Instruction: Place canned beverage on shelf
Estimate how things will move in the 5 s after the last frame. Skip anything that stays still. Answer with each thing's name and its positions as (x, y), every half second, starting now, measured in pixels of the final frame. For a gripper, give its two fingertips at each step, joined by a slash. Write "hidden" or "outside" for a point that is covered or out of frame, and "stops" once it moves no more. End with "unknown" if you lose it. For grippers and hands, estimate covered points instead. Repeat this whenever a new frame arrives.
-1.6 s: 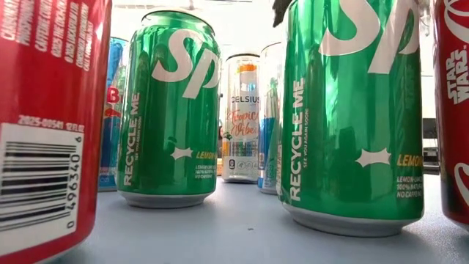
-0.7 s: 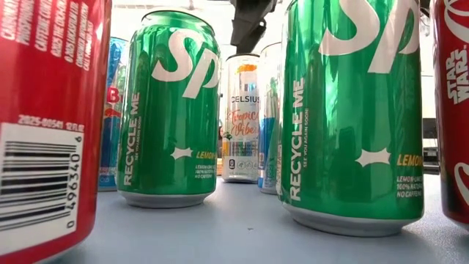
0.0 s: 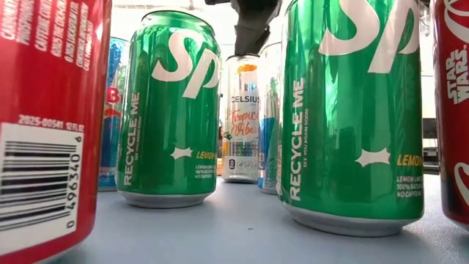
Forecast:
white Celsius Tropical Vibe can: (243, 118) (243, 118) (243, 118) (248, 111) (257, 90) (261, 113) (263, 128) (264, 130) stops
robot's right gripper: (244, 61)/(244, 73) (240, 73)/(241, 82) (241, 74)/(241, 79) (246, 62)/(245, 68) (258, 54)/(256, 57) (263, 82)/(261, 82) (260, 96)/(257, 96) (264, 108)/(260, 108) (264, 108)/(261, 108) (268, 109)/(264, 109) (270, 110)/(266, 110)

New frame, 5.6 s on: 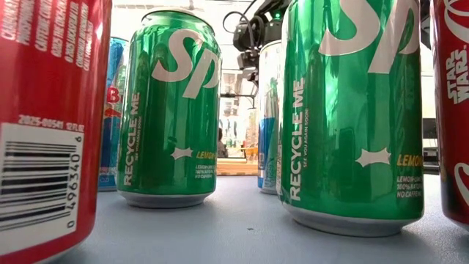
robot's right gripper: (273, 111)/(268, 111) (275, 113)/(268, 112) (276, 107)/(270, 107) (277, 79)/(273, 80) (251, 72)/(249, 73) outside outside outside outside outside outside

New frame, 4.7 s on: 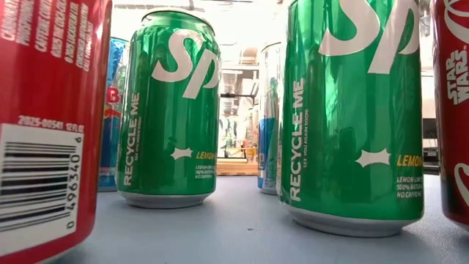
robot's right gripper: outside outside outside outside outside outside outside outside (428, 19)/(428, 29) (324, 64)/(321, 67) (281, 77)/(273, 77)

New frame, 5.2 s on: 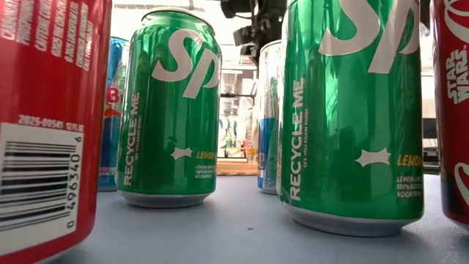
robot's left gripper: outside outside outside outside outside outside outside outside outside outside (233, 28)/(238, 16)
robot's right gripper: (277, 90)/(269, 89) (278, 98)/(270, 97) (281, 100)/(273, 100) (288, 102)/(279, 101) (287, 104)/(276, 103) (288, 105)/(276, 104) (287, 105)/(275, 105) (289, 105)/(274, 104) (289, 104)/(274, 103) (279, 74)/(269, 72) outside/(302, 0)

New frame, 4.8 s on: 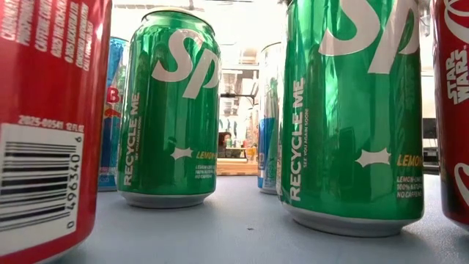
robot's left gripper: outside (232, 66)/(240, 58) (254, 92)/(257, 90) (264, 112)/(264, 112) (269, 125)/(269, 125) (272, 127)/(272, 127) (253, 121)/(253, 121) (253, 117)/(253, 117) (258, 119)/(258, 119) (234, 82)/(234, 82) outside
robot's right gripper: (292, 30)/(288, 32) outside outside outside outside outside outside outside outside outside outside

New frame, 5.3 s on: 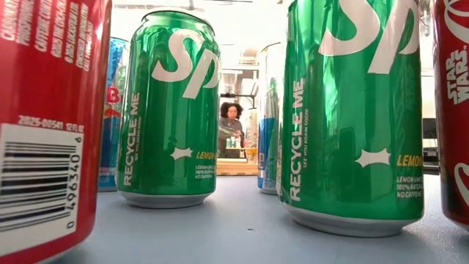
blue and silver Red Bull can: (281, 118) (281, 118) (281, 118) (281, 118) (281, 117) (278, 102) (266, 86) (245, 96) (242, 122) (245, 128) (244, 130)
robot's right gripper: outside (380, 16)/(358, 52) (275, 36)/(276, 65) (267, 63)/(275, 90) (271, 70)/(277, 90) (274, 72)/(276, 80) (267, 27)/(264, 33) (243, 67)/(241, 68) (243, 107)/(238, 107) (247, 109)/(237, 108) (247, 96)/(237, 96)

